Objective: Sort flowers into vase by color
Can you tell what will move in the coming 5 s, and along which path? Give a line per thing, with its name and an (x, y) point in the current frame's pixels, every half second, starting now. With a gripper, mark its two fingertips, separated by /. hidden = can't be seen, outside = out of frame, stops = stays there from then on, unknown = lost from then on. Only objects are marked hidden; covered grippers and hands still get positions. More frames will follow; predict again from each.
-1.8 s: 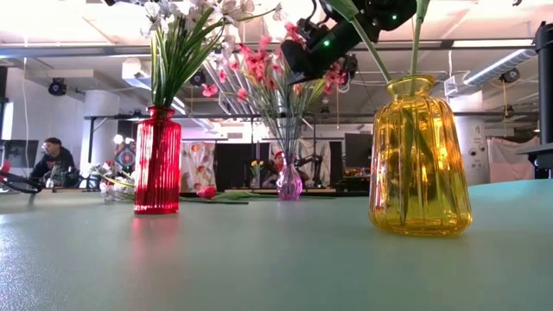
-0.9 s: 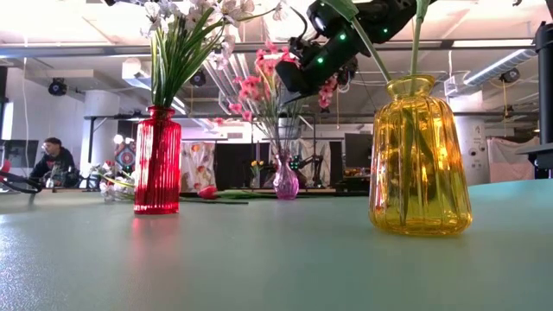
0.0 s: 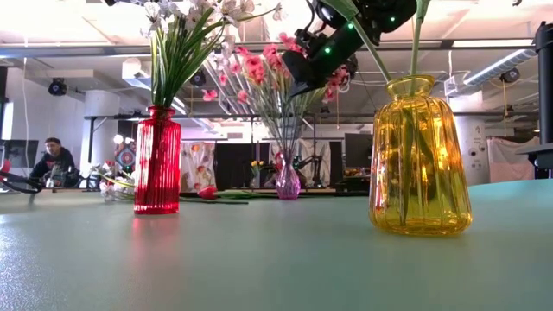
robot's left gripper: (166, 10)/outside (166, 10)/outside (166, 10)/outside (166, 10)/outside (166, 10)/outside (166, 10)/outside (167, 8)/outside outside outside (169, 32)/(165, 26) (157, 68)/(151, 67)
robot's right gripper: (289, 95)/(290, 95) (288, 94)/(294, 94) (290, 62)/(299, 65) (293, 39)/(302, 43) (290, 29)/(299, 33) (291, 16)/(300, 21) outside outside outside outside outside

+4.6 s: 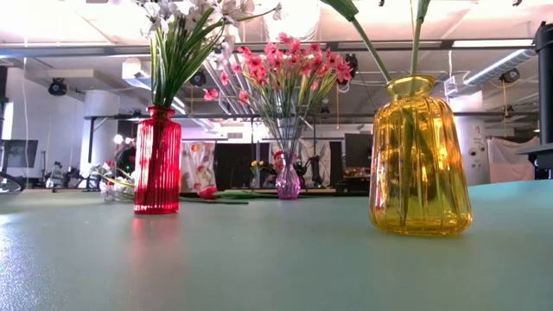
white flower bunch: (143, 186) (143, 186) (143, 186) (143, 186) (143, 186) (143, 186) (143, 186) (142, 187) (139, 188) (124, 184) (109, 144)
robot's left gripper: (168, 35)/(164, 31) (156, 81)/(149, 79) (165, 129)/(157, 129) (171, 151)/(164, 154) (171, 167)/(164, 168) (174, 181)/(167, 182) (176, 192)/(167, 195) (175, 202)/(166, 205) (168, 202)/(165, 203) (153, 199)/(153, 199) (142, 163)/(142, 163)

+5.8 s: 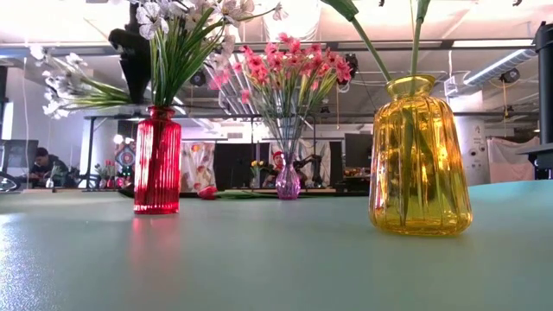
white flower bunch: (95, 89) (94, 68) (123, 23) hidden hidden hidden hidden hidden hidden hidden hidden
robot's left gripper: (136, 103)/(136, 103) (133, 78)/(133, 78) (162, 11)/(162, 11) outside outside outside outside outside outside outside outside

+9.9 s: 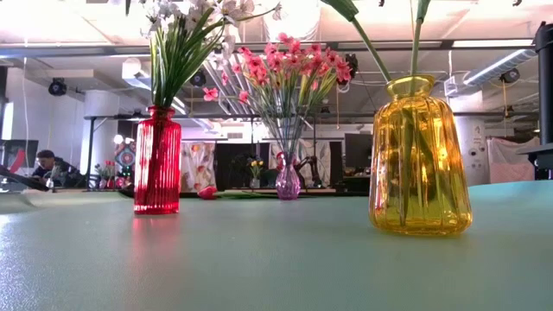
white flower bunch: (128, 3) (123, 24) (129, 30) (142, 31) (135, 33) (140, 36) (142, 34) (143, 32) (150, 36) (154, 38) (155, 42)

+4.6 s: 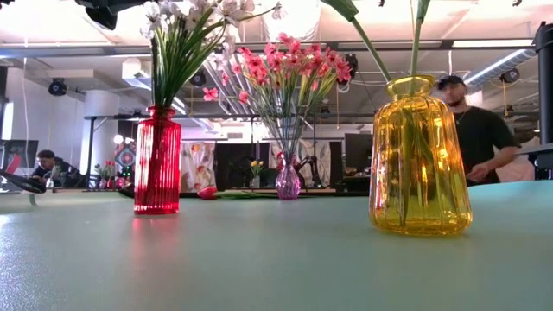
white flower bunch: (155, 39) (155, 43) (155, 48) (156, 51) (156, 53) (156, 54) (156, 54) (156, 54) (156, 54) (158, 54) (162, 55)
robot's left gripper: outside outside (166, 13)/(166, 13) (166, 21)/(166, 21) (164, 32)/(164, 32) (165, 33)/(165, 33) (165, 33)/(165, 33) (165, 35)/(165, 35) (166, 36)/(166, 36) (166, 33)/(166, 33) (168, 35)/(168, 32)

